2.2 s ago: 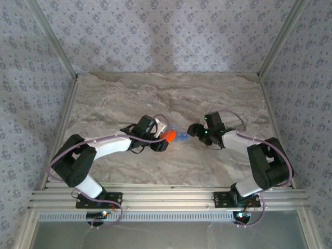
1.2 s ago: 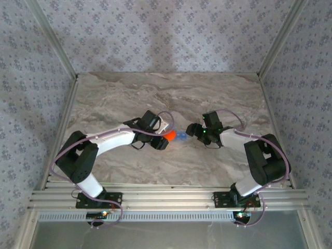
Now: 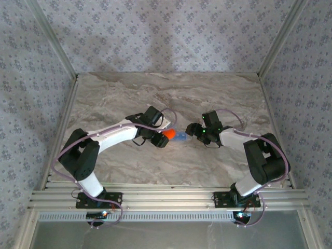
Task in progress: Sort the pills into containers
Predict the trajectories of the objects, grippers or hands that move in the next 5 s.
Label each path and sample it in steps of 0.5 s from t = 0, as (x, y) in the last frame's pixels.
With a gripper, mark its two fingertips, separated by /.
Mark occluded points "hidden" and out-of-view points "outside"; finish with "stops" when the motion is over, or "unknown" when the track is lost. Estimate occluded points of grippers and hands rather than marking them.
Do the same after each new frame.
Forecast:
orange pill bottle: (168, 134) (167, 135) (168, 134) (168, 134) (168, 134) (168, 134) (167, 134) (166, 134) (165, 136) (167, 132) (168, 127)
robot's left gripper: (159, 138)/(165, 143) (158, 139)/(165, 144) (159, 136)/(165, 141) (158, 138)/(164, 143) (157, 137)/(164, 142) (157, 137)/(163, 142) (157, 137)/(164, 143) (156, 138)/(163, 143) (157, 140)/(164, 145) (160, 134)/(166, 140) (163, 128)/(169, 134)
robot's right gripper: (188, 131)/(197, 137) (187, 132)/(197, 137) (186, 132)/(196, 137) (186, 132)/(196, 137) (186, 132)/(196, 137) (186, 132)/(196, 137) (186, 132)/(196, 137) (186, 131)/(196, 137) (187, 128)/(197, 133) (197, 122)/(207, 129) (203, 124)/(216, 131)

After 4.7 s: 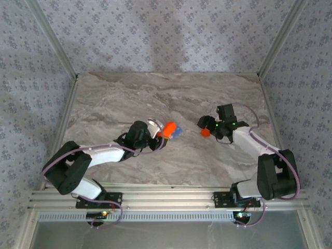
orange pill bottle: (167, 130) (169, 125) (170, 120) (169, 112) (168, 110) (167, 108) (167, 105) (164, 98) (164, 91) (166, 92) (167, 92)
orange bottle cap: (205, 132) (205, 132) (205, 132) (205, 132) (205, 132) (206, 132) (205, 127) (200, 100) (201, 83) (195, 82) (189, 82)
robot's left gripper: (161, 133)/(167, 138) (164, 127)/(170, 132) (165, 122)/(172, 128) (165, 114)/(172, 120) (164, 111)/(171, 117) (163, 111)/(170, 117) (164, 109)/(171, 114) (162, 101)/(169, 105) (163, 94)/(169, 99) (166, 98)/(170, 103) (167, 96)/(170, 100)
robot's right gripper: (200, 124)/(211, 131) (203, 126)/(217, 131) (199, 127)/(212, 129) (201, 132)/(212, 133) (200, 132)/(211, 133) (200, 132)/(211, 133) (201, 131)/(209, 131) (196, 99)/(203, 102) (197, 80)/(203, 85) (194, 77)/(199, 81) (186, 79)/(190, 84)

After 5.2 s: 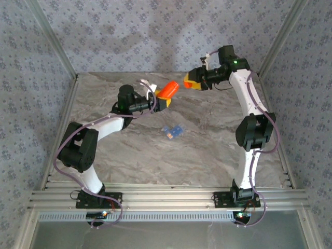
orange pill bottle: (167, 92) (169, 93) (170, 94) (171, 95) (171, 96) (171, 97) (171, 98) (172, 96) (173, 91) (173, 88) (170, 83)
orange bottle cap: (188, 84) (184, 85) (182, 88) (182, 89) (182, 90) (182, 92) (182, 93) (182, 91) (182, 85) (180, 80) (176, 73)
robot's left gripper: (166, 95)/(170, 100) (168, 97)/(171, 101) (168, 98)/(171, 103) (170, 98)/(171, 103) (170, 100)/(171, 104) (170, 101)/(170, 105) (169, 102)/(169, 106) (170, 98)/(172, 105) (170, 93)/(174, 101) (170, 89)/(174, 97) (166, 83)/(172, 90)
robot's right gripper: (185, 81)/(189, 85) (182, 82)/(185, 86) (181, 85)/(184, 89) (182, 85)/(184, 90) (182, 87)/(184, 93) (181, 91)/(183, 95) (180, 93)/(183, 97) (179, 91)/(182, 95) (179, 86)/(183, 89) (176, 78)/(182, 83) (178, 75)/(185, 82)

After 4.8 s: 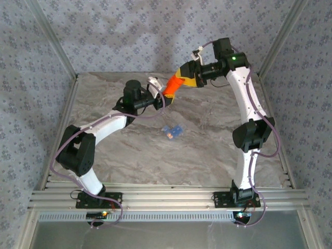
orange pill bottle: (172, 87) (168, 77) (168, 75) stops
orange bottle cap: (179, 78) (172, 67) stops
robot's left gripper: (169, 87)/(174, 95) (164, 79)/(171, 85) (168, 78)/(175, 84) (166, 77)/(174, 83) (166, 77)/(174, 82) (165, 77)/(173, 83) (164, 78)/(172, 83) (166, 77)/(174, 83) (169, 77)/(176, 83) stops
robot's right gripper: (176, 76)/(183, 83) (185, 70)/(193, 77) (184, 55)/(197, 60) (171, 58)/(184, 61) (169, 61)/(180, 63) (168, 63)/(174, 64) (165, 64)/(174, 66) (178, 52)/(189, 60) (174, 54)/(184, 57) (167, 59)/(175, 60) (168, 61)/(174, 62)

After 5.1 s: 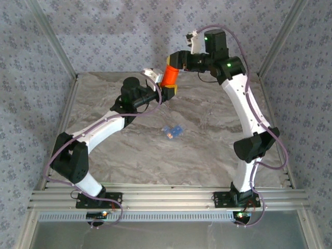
robot's right gripper: (168, 62)/(174, 63) (167, 61)/(175, 65) (175, 53)/(187, 60) (170, 55)/(181, 55) (169, 62)/(175, 62) (167, 63)/(173, 63) (165, 62)/(174, 64) (179, 49)/(191, 55) (177, 53)/(186, 55) (172, 56)/(178, 56) (170, 58)/(176, 59)

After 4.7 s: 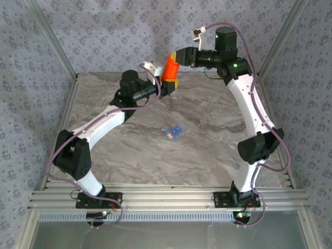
robot's left gripper: (172, 74)/(177, 80) (170, 77)/(176, 82) (169, 76)/(175, 81) (169, 75)/(176, 80) (171, 76)/(177, 82) (171, 77)/(177, 82) (171, 78)/(177, 83) (170, 80)/(176, 84) (172, 78)/(178, 83) (175, 77)/(180, 83) (176, 79)/(181, 85)
robot's right gripper: (172, 56)/(177, 57) (170, 59)/(177, 61) (169, 57)/(178, 62) (185, 47)/(196, 53) (171, 57)/(179, 58) (171, 59)/(178, 60) (171, 61)/(177, 62) (168, 62)/(176, 65) (179, 52)/(192, 59) (177, 53)/(185, 54) (173, 60)/(180, 60)

